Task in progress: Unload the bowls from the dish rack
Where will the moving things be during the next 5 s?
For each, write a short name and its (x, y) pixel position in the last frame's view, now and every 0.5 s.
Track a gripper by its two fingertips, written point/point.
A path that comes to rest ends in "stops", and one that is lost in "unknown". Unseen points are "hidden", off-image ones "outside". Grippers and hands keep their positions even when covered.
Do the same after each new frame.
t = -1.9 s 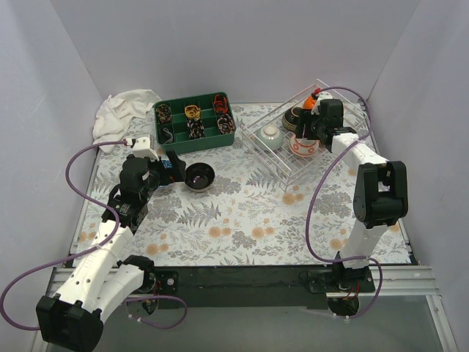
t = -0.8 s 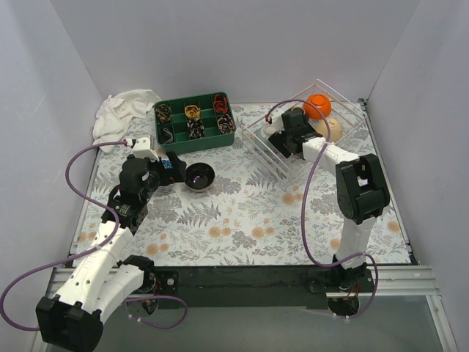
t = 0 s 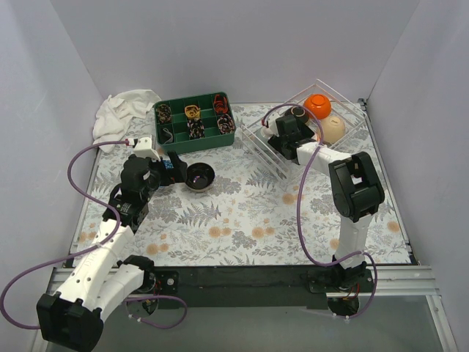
red and white patterned bowl: (304, 145) (304, 145) hidden hidden (297, 144) (280, 140) (260, 147) (248, 157) (245, 161) (239, 163) (221, 161)
robot's left gripper: (160, 165)/(186, 163) (161, 166)/(186, 164) (161, 166)/(186, 164) (161, 166)/(187, 164) (170, 167)/(194, 167) (188, 169)/(208, 168) (222, 166)/(239, 165) (228, 162)/(242, 158) (240, 160)/(242, 159) (236, 163)/(237, 163) (212, 168)/(214, 168)
robot's right gripper: (292, 147)/(308, 132) (293, 147)/(308, 133) (296, 142)/(309, 131) (293, 142)/(307, 133) (288, 132)/(306, 126) (278, 123)/(296, 119) (257, 146)/(270, 143) (250, 151)/(259, 148) (249, 155)/(256, 154) (249, 158)/(257, 157) (255, 158)/(263, 154)

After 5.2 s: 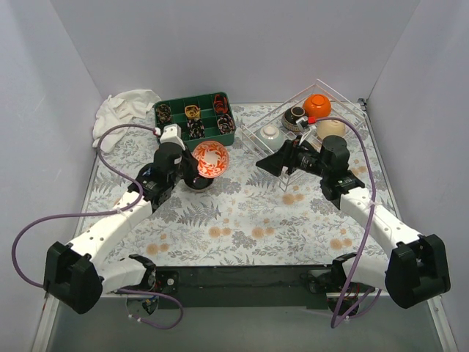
red and white patterned bowl: (210, 159) (176, 161) (163, 167) (162, 171) stops
robot's left gripper: (194, 161)/(196, 160) (158, 169)/(160, 168) (147, 173)/(149, 172) (149, 176)/(152, 174) (139, 175)/(158, 165) (151, 167)/(174, 160) (160, 165)/(184, 164) (160, 166)/(184, 164) (162, 166)/(186, 165) (164, 168)/(188, 166) (165, 168)/(189, 167)
robot's right gripper: (256, 162)/(267, 157) (259, 165)/(272, 159) (260, 168)/(272, 161) (260, 168)/(272, 161) (262, 168)/(276, 162) (274, 150)/(293, 147) (280, 129)/(297, 135) (273, 130)/(287, 139) (272, 129)/(283, 139) (270, 131)/(281, 143) (271, 132)/(280, 142)

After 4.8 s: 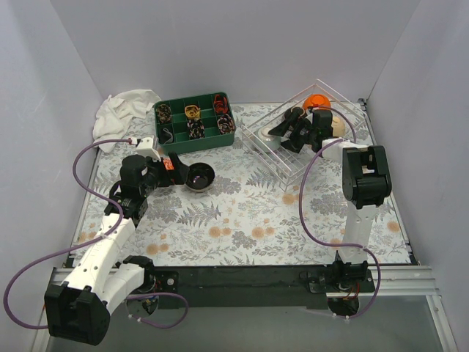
pale green bowl: (270, 137) (270, 137) (275, 139) (280, 141) (285, 136) (281, 131) (252, 178) (236, 181) (234, 183) stops
robot's left gripper: (165, 168)/(189, 167) (165, 168)/(189, 167) (166, 167)/(189, 166) (166, 167)/(190, 167) (166, 167)/(190, 167) (167, 168)/(190, 167) (170, 169)/(193, 168) (183, 173)/(203, 169) (198, 179)/(216, 173) (214, 185)/(227, 180) (220, 185)/(221, 185)
robot's right gripper: (270, 132)/(280, 143) (272, 132)/(280, 142) (276, 132)/(287, 140) (280, 136)/(292, 140) (285, 130)/(300, 130) (281, 124)/(299, 115) (248, 171)/(261, 153) (232, 195)/(236, 180) (231, 199)/(228, 189) (229, 200)/(226, 191) (229, 201)/(223, 193)

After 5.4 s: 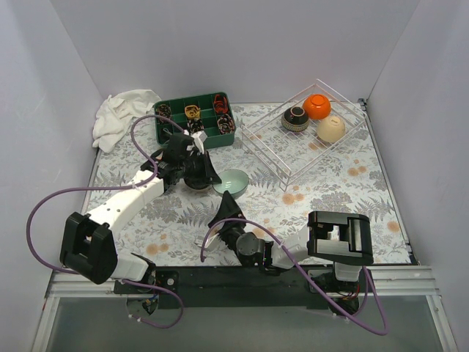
pale green bowl: (231, 183) (205, 165) (175, 152) (166, 160) (163, 168) stops
robot's left gripper: (219, 180)/(220, 180) (208, 154)/(209, 154) (159, 154)/(160, 154) (149, 164)/(151, 163) (146, 167)/(149, 165) (137, 166)/(152, 159) (142, 163)/(163, 153) (148, 171)/(168, 162) (146, 165)/(167, 155) (152, 158)/(178, 153) (154, 159)/(181, 154)
robot's right gripper: (229, 200)/(224, 192) (232, 202)/(228, 190) (239, 198)/(250, 181) (249, 194)/(268, 176) (250, 196)/(270, 179) (252, 194)/(272, 177) (264, 176)/(287, 164) (265, 177)/(289, 165) (271, 169)/(296, 159) (306, 141)/(330, 136) (315, 129)/(338, 122)

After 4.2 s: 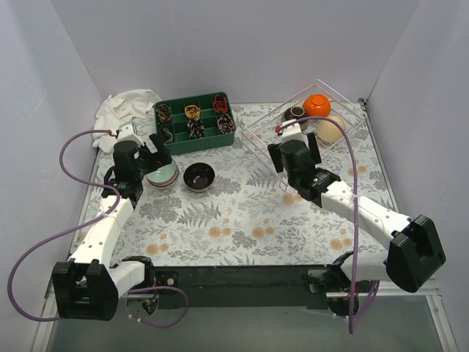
robot's left gripper: (146, 159)/(169, 150) (153, 158)/(179, 153) (155, 159)/(181, 155) (157, 161)/(183, 157) (158, 161)/(184, 157) (160, 161)/(186, 158) (165, 164)/(190, 162) stops
robot's right gripper: (284, 155)/(309, 148) (311, 135)/(334, 129) (313, 128)/(335, 120) (317, 132)/(336, 121) (320, 131)/(338, 120) (321, 131)/(339, 121) (323, 134)/(340, 122) (324, 138)/(341, 124) (327, 141)/(344, 126) stops

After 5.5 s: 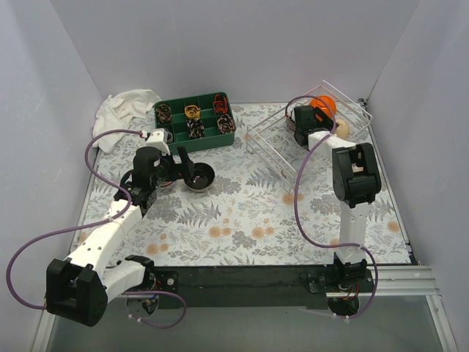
beige bowl: (336, 130) (334, 126) (324, 131) (312, 137) (300, 140) (296, 143) (296, 144) (296, 144) (294, 138) (287, 133) (283, 133)
robot's left gripper: (168, 165)/(193, 163) (168, 164)/(192, 162) (168, 163)/(193, 162) (171, 164)/(196, 163) (178, 164)/(201, 164) (186, 167)/(207, 167) (185, 166)/(207, 167) (191, 167)/(211, 166) (206, 160)/(224, 158) (227, 148)/(245, 144) (256, 145)/(273, 141)
robot's right gripper: (324, 138)/(337, 124) (321, 131)/(334, 118) (309, 129)/(327, 120) (296, 131)/(317, 128) (287, 131)/(308, 129) (285, 130)/(304, 129) (292, 137)/(309, 140) (293, 133)/(309, 137) (293, 129)/(307, 136) (290, 122)/(303, 128) (286, 125)/(297, 131)

